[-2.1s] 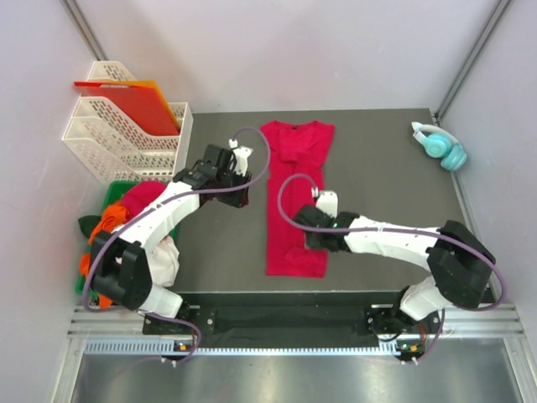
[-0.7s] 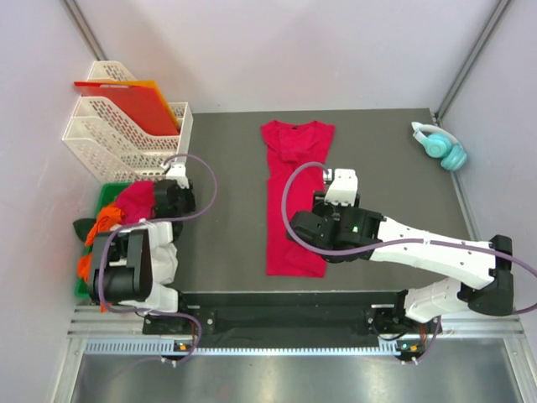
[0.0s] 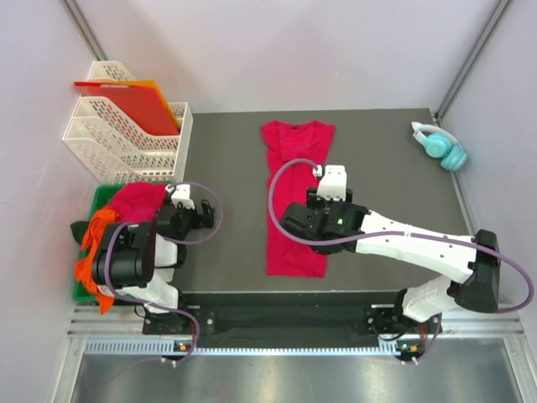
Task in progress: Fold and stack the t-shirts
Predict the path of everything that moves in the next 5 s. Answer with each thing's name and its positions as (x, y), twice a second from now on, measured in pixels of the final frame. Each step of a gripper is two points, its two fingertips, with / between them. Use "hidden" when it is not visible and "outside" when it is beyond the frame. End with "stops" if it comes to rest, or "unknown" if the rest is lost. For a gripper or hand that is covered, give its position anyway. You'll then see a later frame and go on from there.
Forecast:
robot's left gripper: (189, 204)/(213, 207) (187, 195)/(212, 198) (187, 195)/(212, 198) (187, 195)/(214, 196) (223, 192)/(252, 191) (264, 223)/(293, 226) (254, 253)/(278, 254) (259, 264)/(278, 264) (270, 265)/(272, 265) stops
robot's right gripper: (323, 205)/(340, 206) (330, 195)/(348, 196) (344, 194)/(362, 196) (353, 204)/(370, 205) (353, 206)/(370, 207) (352, 212)/(369, 213) (349, 228)/(363, 228) (347, 228)/(362, 228) (346, 229)/(361, 229) (332, 261)/(348, 260) (322, 269)/(338, 268)

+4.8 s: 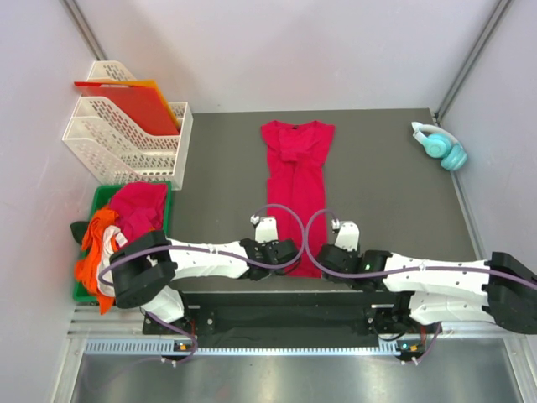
red t-shirt: (297, 198) (297, 198) (297, 198) (297, 198) (299, 205) (300, 195) (301, 183) (300, 180) stops
robot's left gripper: (271, 265)/(272, 265) (271, 265)/(272, 265) (271, 265)/(271, 265) (271, 265)/(272, 265) (267, 274)/(268, 274) (280, 249)/(281, 249) (266, 209)/(267, 209) (268, 193)/(268, 193) (269, 183)/(270, 183) (260, 177)/(277, 175) (270, 217)/(283, 217)
robot's right gripper: (325, 269)/(340, 268) (319, 269)/(334, 269) (322, 269)/(327, 269) (322, 271)/(322, 271) (330, 282)/(330, 282) (346, 238)/(346, 238) (337, 208)/(337, 208) (331, 196)/(331, 196) (328, 184)/(328, 184) (321, 179)/(340, 180) (320, 221)/(335, 222)

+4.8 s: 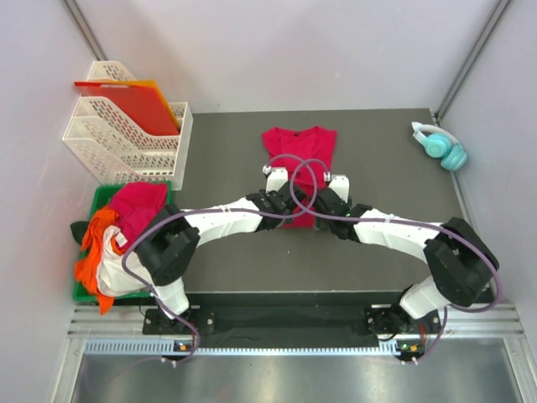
red t-shirt: (300, 176) (301, 183) (302, 190) (303, 197) (303, 206) (303, 212) stops
robot's left gripper: (270, 213)/(284, 213) (271, 220)/(279, 219) (278, 222)/(278, 222) (277, 252)/(277, 252) (277, 230)/(289, 230) (285, 240)/(294, 241) (286, 249)/(286, 249) (286, 253)/(286, 253) stops
robot's right gripper: (321, 221)/(336, 221) (320, 225)/(331, 226) (323, 229)/(323, 229) (327, 259)/(327, 259) (318, 238)/(336, 237) (320, 218)/(332, 218) (316, 222)/(316, 222) (309, 237)/(309, 237) (304, 238)/(304, 238) (305, 218)/(305, 218) (307, 191)/(309, 192)

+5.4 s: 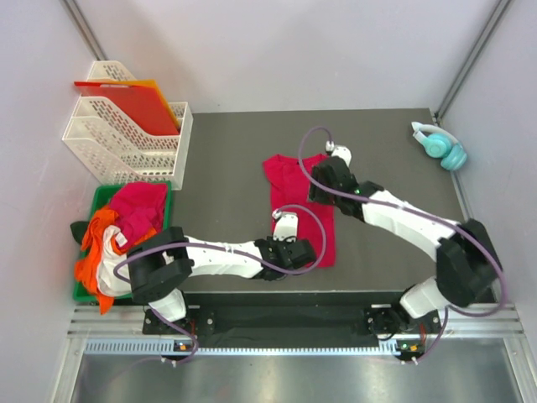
red t-shirt: (303, 211) (303, 211) (303, 211) (303, 211) (303, 211) (303, 211) (303, 211) (302, 218) (301, 222) (302, 213) (303, 203)
robot's left gripper: (282, 254)/(286, 255) (282, 252)/(286, 253) (282, 253)/(285, 254) (282, 254)/(284, 254) (274, 253)/(279, 253) (271, 260)/(275, 260) (274, 264)/(275, 264) (279, 275)/(279, 275) (282, 272)/(282, 272) (266, 231)/(266, 231) (266, 193)/(266, 193)
robot's right gripper: (310, 194)/(324, 195) (329, 244)/(341, 245) (328, 258)/(338, 259) (333, 264)/(333, 264) (333, 264)/(333, 264) (332, 264)/(332, 264) (333, 264)/(333, 264) (335, 272)/(335, 272) (335, 260)/(335, 260) (336, 227)/(336, 227) (335, 194)/(335, 194)

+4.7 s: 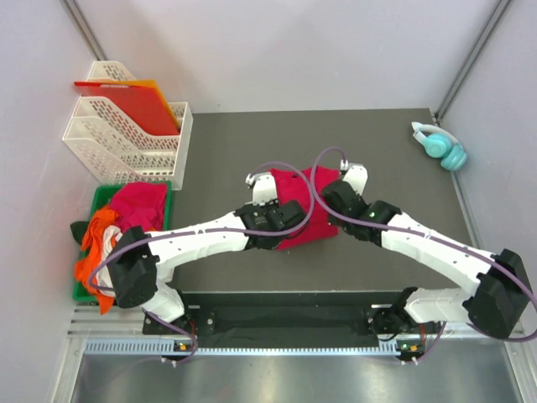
red t-shirt: (303, 207) (303, 199) (301, 194) (300, 190) (300, 191) (300, 191) (298, 195) stops
robot's left gripper: (264, 216)/(264, 216) (267, 181)/(267, 181) (262, 170)/(262, 170) (261, 163)/(261, 163) (257, 164)/(262, 162) (294, 199)/(294, 199) (287, 210)/(287, 210) (281, 206)/(281, 206) (301, 196)/(301, 196) stops
robot's right gripper: (335, 211)/(335, 211) (334, 182)/(334, 182) (326, 164)/(326, 164) (321, 161)/(321, 161) (318, 154)/(333, 157) (320, 201)/(320, 201) (317, 212)/(317, 212) (316, 193)/(330, 195) (332, 200)/(348, 204) (324, 197)/(341, 202) (318, 199)/(334, 203)

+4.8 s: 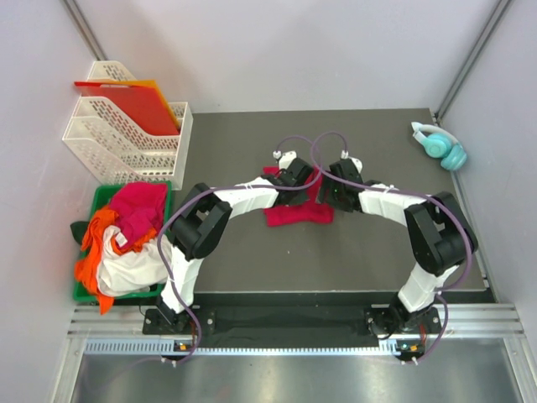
red t-shirt: (299, 196) (299, 196) (301, 196) (323, 203) (359, 212) (386, 216) (398, 215) (404, 213) stops
robot's left gripper: (300, 199)/(300, 199) (301, 199)/(301, 199) (301, 199)/(301, 199) (291, 190)/(295, 190) (285, 204)/(289, 205) (283, 204)/(287, 204) (282, 205)/(286, 206) (281, 206)/(286, 207) (282, 208)/(286, 209) stops
robot's right gripper: (319, 200)/(337, 205) (318, 197)/(327, 200) (325, 201)/(325, 201) (351, 207)/(351, 207) (394, 211)/(394, 211) (420, 222)/(420, 222) (431, 217)/(431, 217) (443, 215)/(443, 215) (435, 210)/(437, 211) (423, 174)/(437, 183) (359, 188)/(359, 188)

